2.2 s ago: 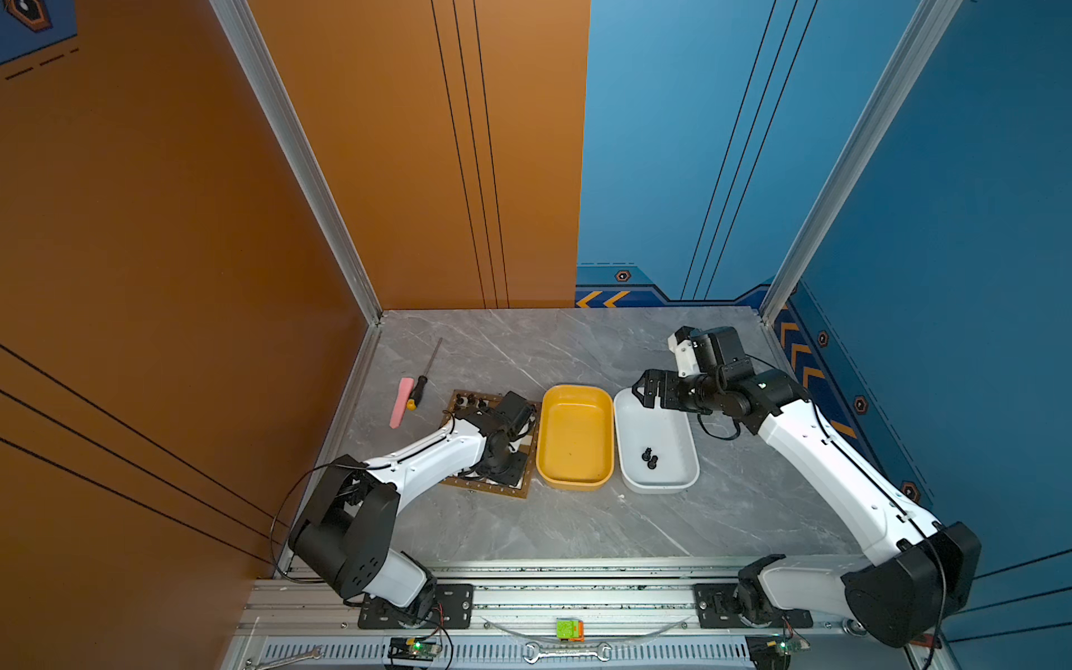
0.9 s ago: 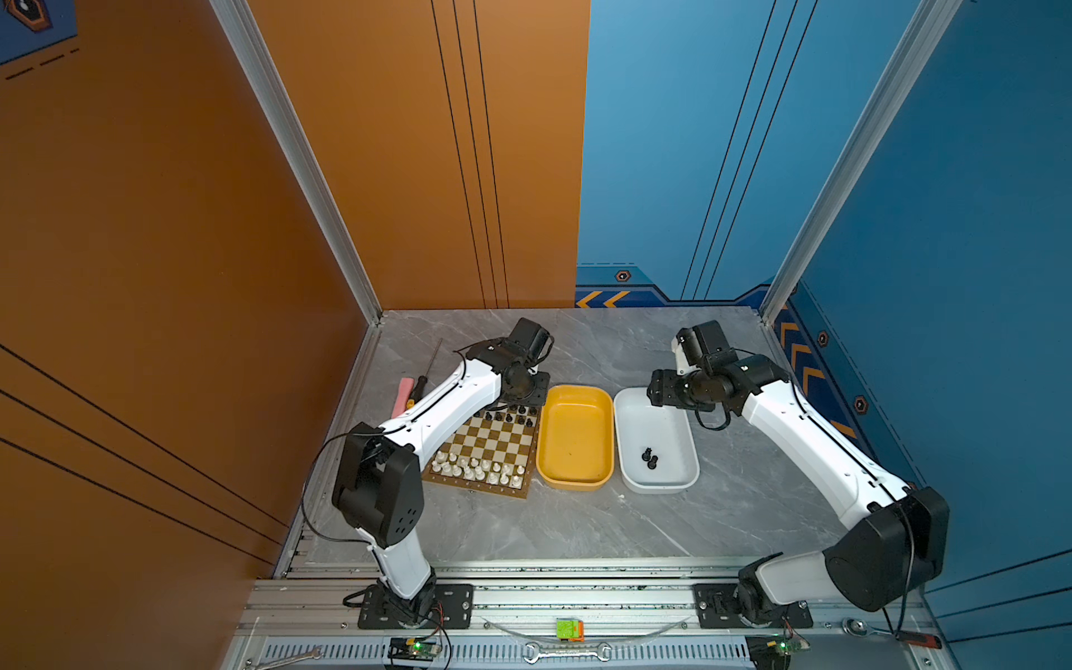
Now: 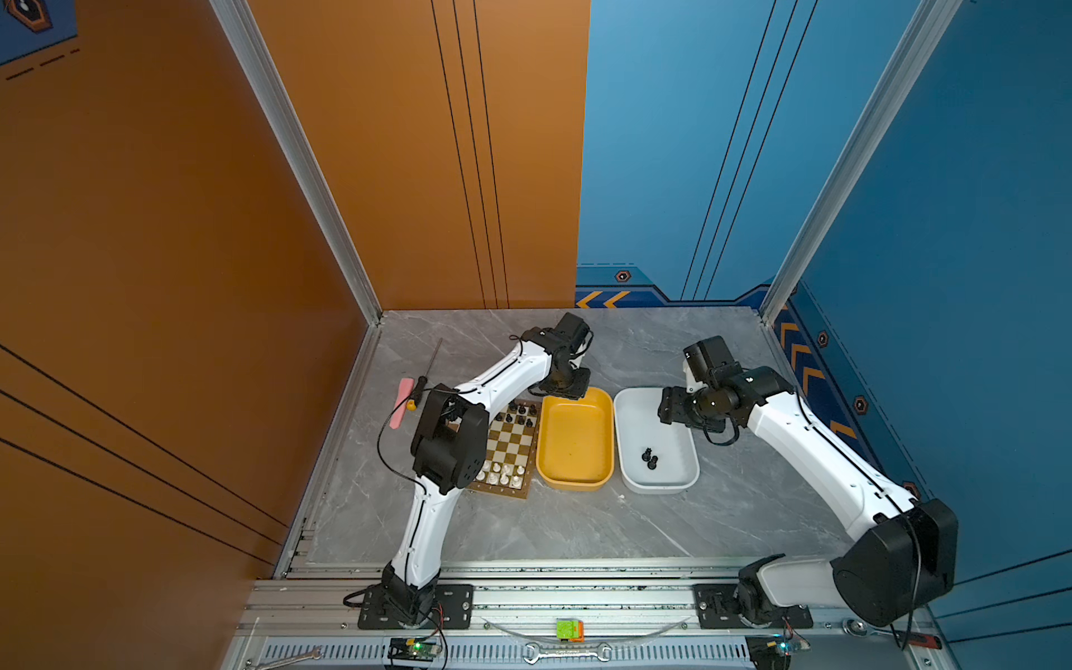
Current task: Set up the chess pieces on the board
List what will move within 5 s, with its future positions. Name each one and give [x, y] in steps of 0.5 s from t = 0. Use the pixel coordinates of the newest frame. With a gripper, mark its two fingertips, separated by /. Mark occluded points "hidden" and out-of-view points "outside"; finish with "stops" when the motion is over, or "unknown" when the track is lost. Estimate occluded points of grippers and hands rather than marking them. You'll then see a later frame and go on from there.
yellow plastic tray: [574, 435] [573, 430] [577, 402] [580, 378] [580, 367] stops
robot's left gripper: [571, 394]/[579, 395] [577, 394]/[584, 395] [581, 372]/[589, 372] [583, 340]/[596, 339] [566, 311]/[583, 311] [545, 358]/[567, 363] [467, 389]/[493, 387] [424, 411]/[452, 403] [434, 408]/[461, 401] stops
robot's right gripper: [659, 412]/[692, 419] [671, 407]/[707, 416] [679, 399]/[716, 411] [672, 382]/[709, 392] [669, 390]/[709, 400] [676, 418]/[699, 421] [650, 438]/[667, 438] [642, 443]/[656, 443] stops

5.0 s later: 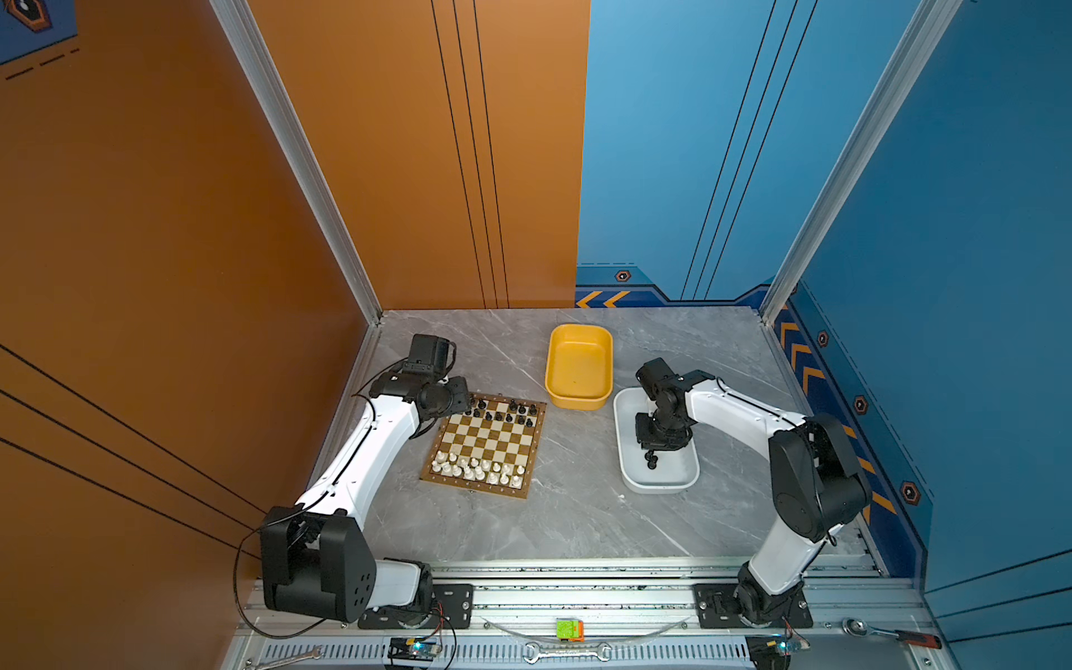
robot's left gripper: [438, 405]/[464, 398] [445, 402]/[470, 395] [446, 402]/[472, 395] [445, 401]/[471, 395] [445, 401]/[471, 395] [447, 401]/[473, 395] [482, 378]/[509, 376] [605, 398]/[629, 410] [632, 423]/[650, 434] [633, 434]/[647, 443] [635, 438]/[648, 447]
robot's right gripper: [642, 447]/[655, 448] [646, 448]/[657, 449] [647, 449]/[655, 450] [647, 448]/[654, 449] [641, 444]/[648, 444] [637, 443]/[649, 443] [628, 416]/[660, 417] [721, 407]/[770, 424] [729, 441]/[780, 460] [733, 444]/[784, 466] [735, 445]/[786, 468]

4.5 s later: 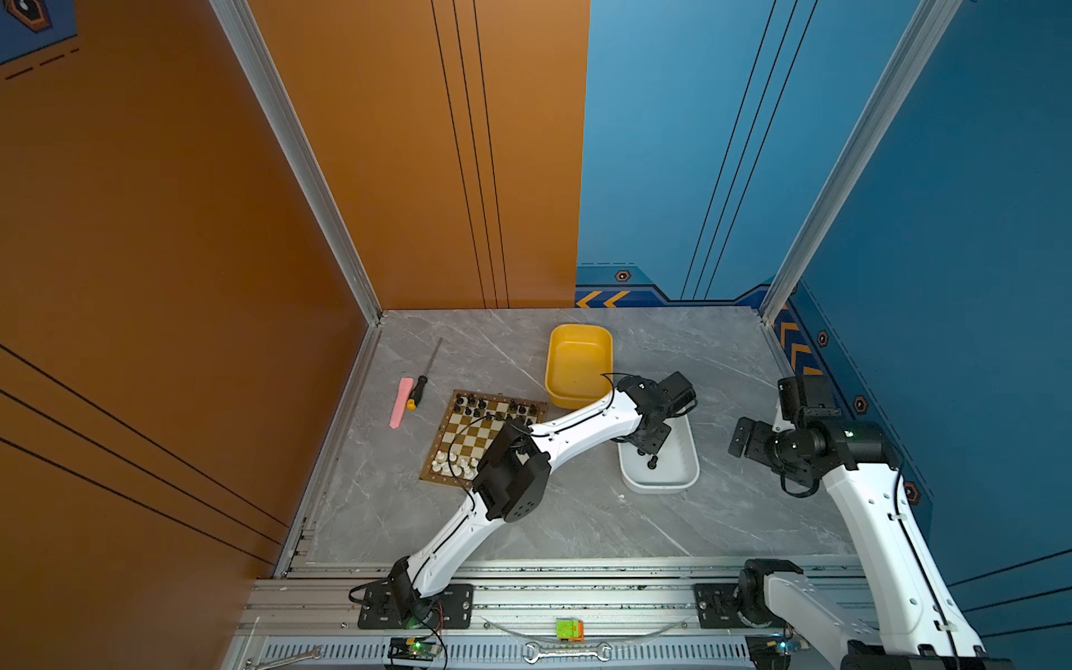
robot's left gripper: [633, 434]/[647, 443] [635, 438]/[648, 447] [637, 441]/[648, 448] [640, 442]/[647, 447] [640, 442]/[644, 445] [625, 400]/[629, 402] [537, 368]/[541, 369] [496, 384]/[500, 384] [491, 386]/[495, 386] [492, 395]/[496, 395] [492, 398]/[496, 398]
robot's right gripper: [733, 444]/[784, 466] [735, 445]/[786, 468] [735, 446]/[786, 468] [735, 446]/[786, 468] [735, 446]/[786, 468] [725, 439]/[775, 460] [665, 405]/[712, 415] [627, 390]/[672, 397] stops

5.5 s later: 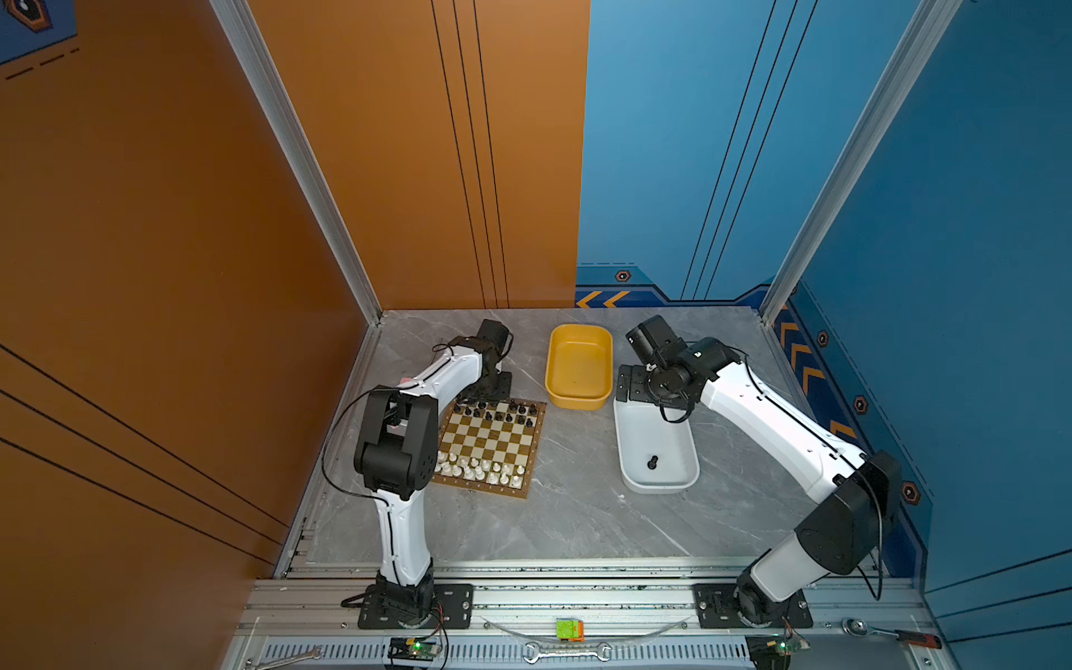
robot's left gripper: [492, 398]/[496, 399] [492, 401]/[496, 401] [491, 402]/[498, 403] [492, 402]/[500, 403] [494, 403]/[499, 403] [493, 402]/[497, 403] [491, 402]/[497, 403] [490, 402]/[498, 403] [487, 398]/[501, 399] [518, 374]/[535, 377] [623, 419]/[640, 428]
robot's right gripper: [623, 390]/[669, 396] [622, 391]/[668, 397] [622, 391]/[668, 397] [622, 391]/[668, 397] [623, 391]/[668, 398] [623, 392]/[669, 398] [623, 392]/[669, 398] [622, 392]/[668, 398] [621, 393]/[667, 399] [647, 393]/[695, 402] [751, 435]/[806, 464]

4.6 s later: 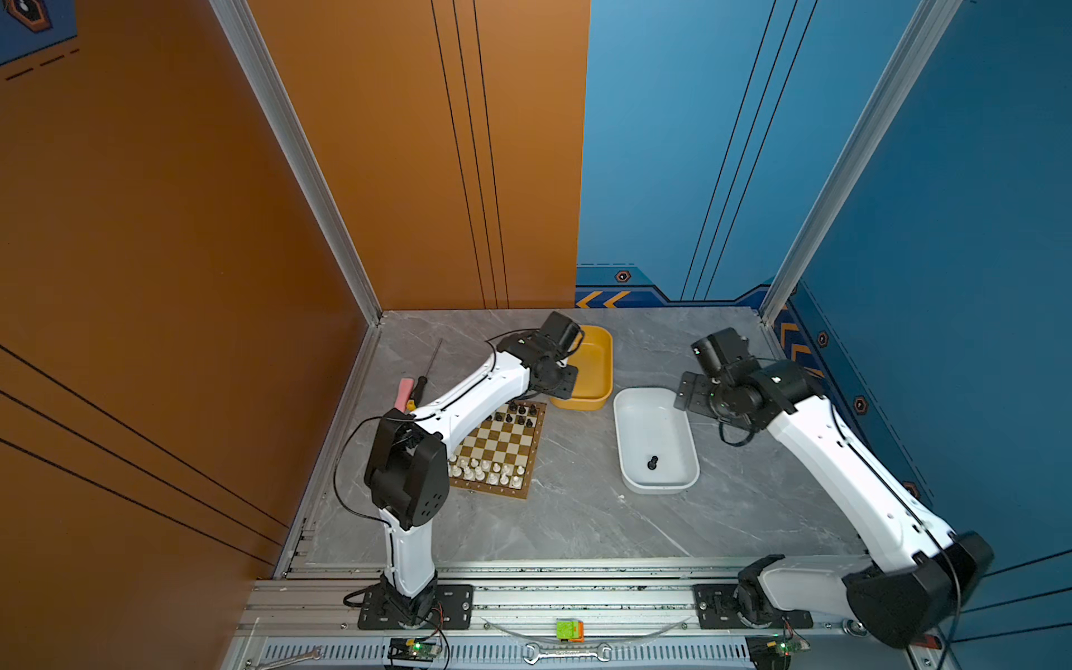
robot's left gripper: [551, 382]/[568, 387] [638, 432]/[655, 442] [647, 451]/[662, 461] [649, 452]/[660, 460] [650, 451]/[659, 457] [651, 454]/[658, 459] [653, 450]/[656, 452] [642, 431]/[645, 433] [573, 380]/[577, 382] [503, 381]/[507, 382] [495, 376]/[498, 377]
robot's right gripper: [685, 396]/[734, 411] [751, 443]/[806, 472] [755, 458]/[810, 486] [758, 463]/[814, 492] [761, 465]/[817, 495] [763, 468]/[819, 498] [763, 468]/[820, 498] [759, 465]/[815, 494] [732, 441]/[784, 464] [668, 407]/[718, 419] [643, 397]/[691, 407]

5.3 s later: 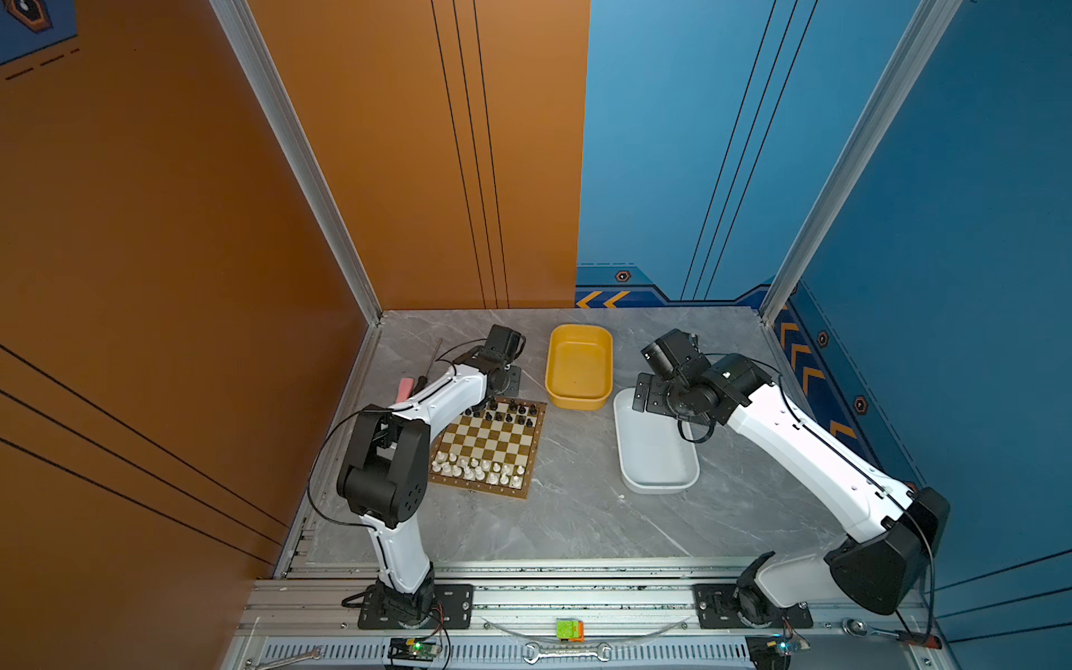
robot's left gripper: [498, 381]/[502, 381] [502, 389]/[505, 390] [500, 394]/[503, 395] [501, 392]/[505, 393] [501, 393]/[505, 394] [501, 395]/[505, 397] [498, 399]/[507, 401] [497, 399]/[508, 402] [498, 399]/[510, 402] [501, 391]/[514, 395] [500, 384]/[514, 387]

